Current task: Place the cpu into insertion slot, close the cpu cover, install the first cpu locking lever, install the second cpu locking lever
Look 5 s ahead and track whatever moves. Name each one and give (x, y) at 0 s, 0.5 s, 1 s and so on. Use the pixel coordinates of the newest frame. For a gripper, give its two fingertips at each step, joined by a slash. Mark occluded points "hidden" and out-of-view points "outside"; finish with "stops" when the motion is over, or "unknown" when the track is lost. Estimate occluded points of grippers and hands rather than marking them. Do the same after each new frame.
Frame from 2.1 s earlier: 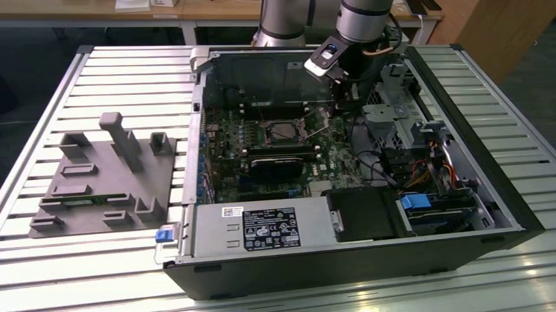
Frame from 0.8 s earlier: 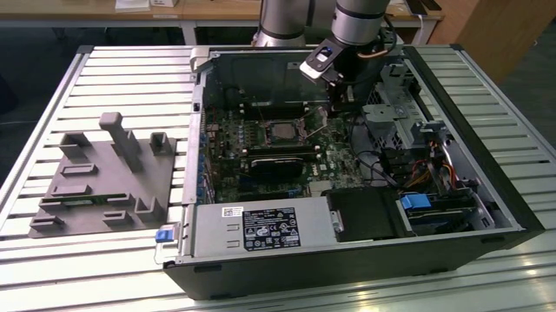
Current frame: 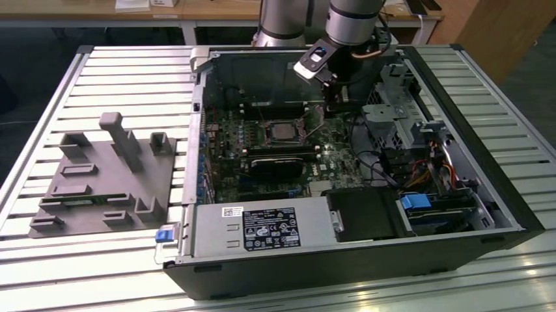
metal CPU socket cover: (313, 120) (311, 120) (310, 119) (308, 118) (306, 118) (304, 118) (303, 117) (301, 117) (298, 117) (295, 117) (293, 118)
gripper: (326, 121)/(326, 121) (324, 121)/(324, 121) (321, 122)/(321, 121) (318, 122)/(318, 121) (315, 122)/(315, 122) (312, 122)/(312, 122) (309, 123)/(309, 122) (306, 123)/(306, 123) (304, 124)/(303, 124) (301, 126)/(301, 125) (297, 127)/(296, 126)

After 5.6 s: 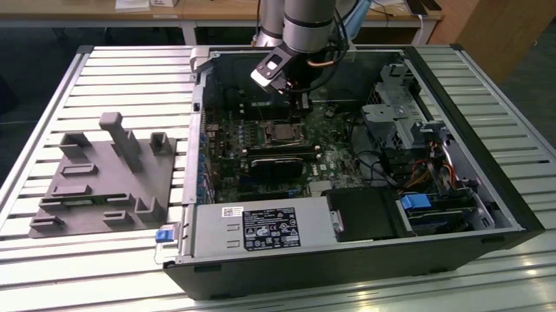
metal CPU socket cover: (291, 120) (291, 120) (290, 120) (289, 122) (287, 123) (285, 126) stops
gripper: (294, 127)/(294, 126) (293, 127)/(293, 126) (293, 127)/(292, 126) (290, 127)/(290, 127) (287, 128)/(287, 127) (283, 129)/(283, 129) (281, 131)/(281, 130) (278, 132)/(278, 131) (276, 133)/(276, 133) stops

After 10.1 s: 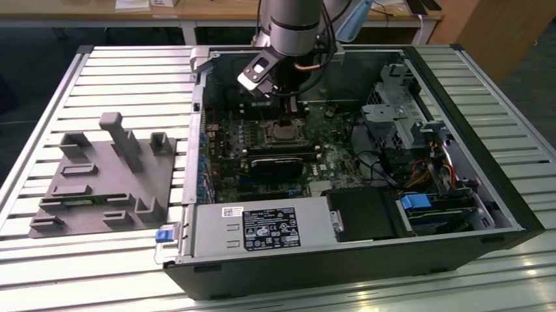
gripper: (284, 130)/(284, 129) (285, 128)/(284, 127) (285, 125)/(285, 124) (285, 122)/(285, 122) (286, 119)/(286, 119) (287, 115)/(286, 114) stops

